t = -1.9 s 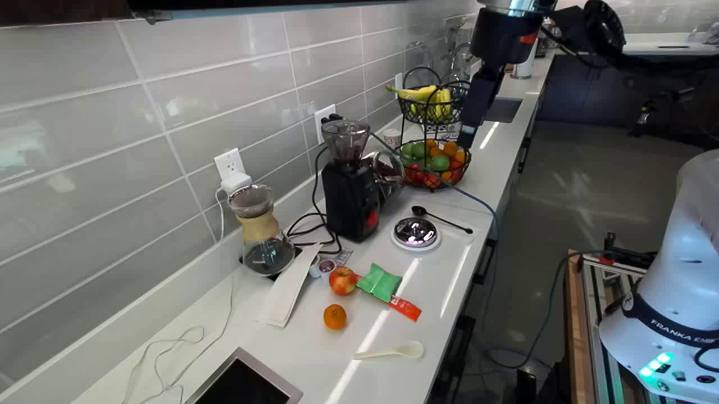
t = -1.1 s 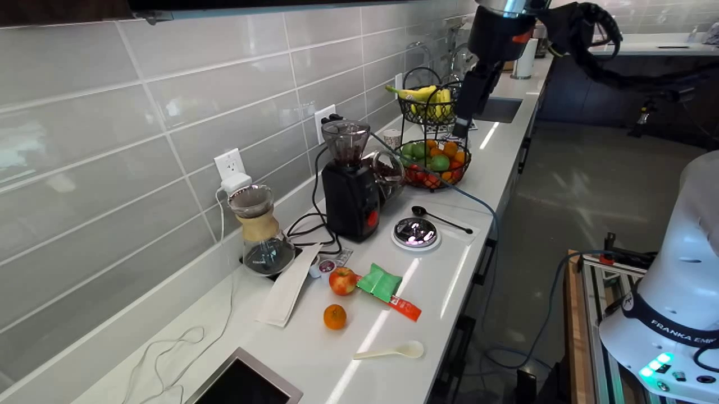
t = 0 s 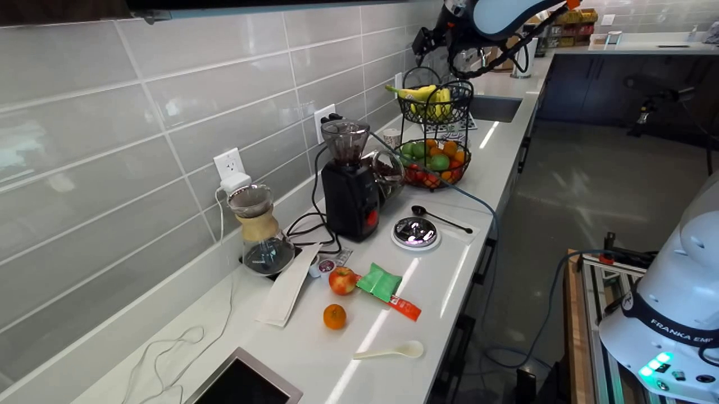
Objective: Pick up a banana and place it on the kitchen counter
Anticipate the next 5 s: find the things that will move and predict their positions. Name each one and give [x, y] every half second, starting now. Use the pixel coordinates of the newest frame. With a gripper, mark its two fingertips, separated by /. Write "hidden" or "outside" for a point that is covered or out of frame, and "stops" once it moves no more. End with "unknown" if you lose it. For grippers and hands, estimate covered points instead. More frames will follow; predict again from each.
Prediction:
gripper: [449, 60]/[420, 64] [459, 53]/[429, 57] [452, 69]/[425, 72] [443, 70]/[417, 70] [442, 69]/[416, 69] [448, 69]/[422, 69] [454, 82]/[427, 80] [444, 87]/[419, 82] [440, 92]/[415, 88] [441, 96]/[415, 92] [436, 97]/[422, 95]

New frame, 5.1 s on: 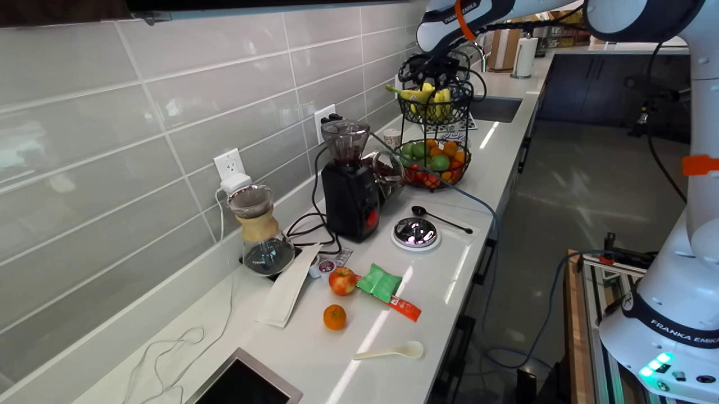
yellow banana: [415, 93] [411, 86] [404, 73] [400, 71] [399, 79] [405, 88] [415, 95] [438, 116] [446, 138] [449, 149] [443, 154]
gripper: [435, 95]/[423, 94] [430, 89]/[419, 86] [423, 79]/[412, 76] [415, 78]/[405, 75] [412, 85]/[402, 84] [413, 88]/[403, 88] [419, 96]/[412, 96] [442, 118]/[440, 119] [451, 150]/[450, 154] [451, 150]/[450, 154] [442, 154]/[443, 159]

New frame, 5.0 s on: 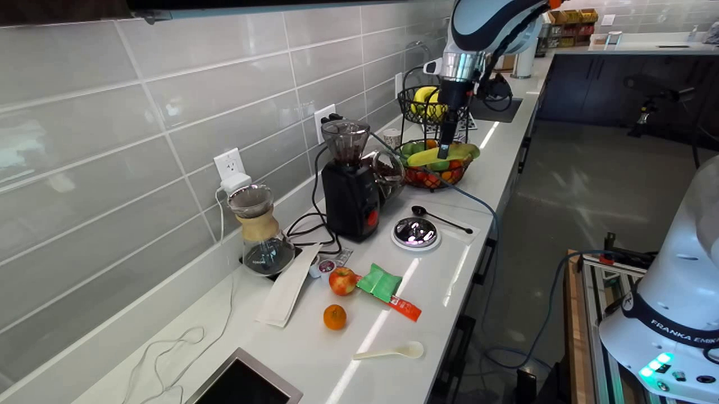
yellow banana: [443, 154] [438, 182] [437, 203] [437, 224] [436, 243] [441, 253] [442, 257] [446, 263] stops
gripper: [442, 154]/[443, 159] [434, 180]/[436, 185] [427, 207]/[429, 213] [424, 222]/[427, 230] [429, 237]/[432, 246] [434, 247]/[437, 256] [435, 248]/[438, 258] [439, 255]/[441, 264] [438, 246]/[442, 267] [432, 243]/[435, 264] [427, 240]/[429, 260]

